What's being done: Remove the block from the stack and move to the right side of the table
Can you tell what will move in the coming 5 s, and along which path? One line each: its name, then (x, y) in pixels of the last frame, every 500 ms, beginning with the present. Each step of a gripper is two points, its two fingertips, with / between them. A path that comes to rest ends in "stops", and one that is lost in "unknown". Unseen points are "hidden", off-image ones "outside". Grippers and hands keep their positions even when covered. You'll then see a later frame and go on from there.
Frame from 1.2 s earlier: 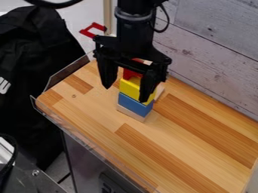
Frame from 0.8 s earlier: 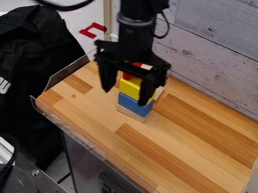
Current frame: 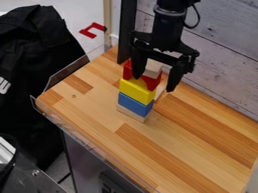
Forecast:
small natural wooden block: (151, 69) (151, 69) (152, 69) (152, 69) (150, 68) (148, 69) (154, 93) (164, 127) (172, 142) (187, 154) (192, 157)
black robot gripper: (137, 79)/(169, 91) (135, 71)/(167, 83) (136, 68)/(168, 79) (138, 71)/(164, 79) (138, 71)/(160, 78) (135, 72)/(157, 79) (141, 95)/(163, 105) (152, 127)/(172, 140) (160, 142)/(179, 156) (174, 154)/(193, 169) (179, 157)/(198, 172)

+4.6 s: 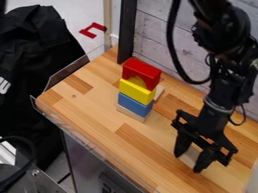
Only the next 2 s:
black robot gripper: (177, 157)/(196, 172) (180, 157)/(199, 172) (172, 153)/(197, 172) (168, 122)/(199, 139) (166, 104)/(201, 119)

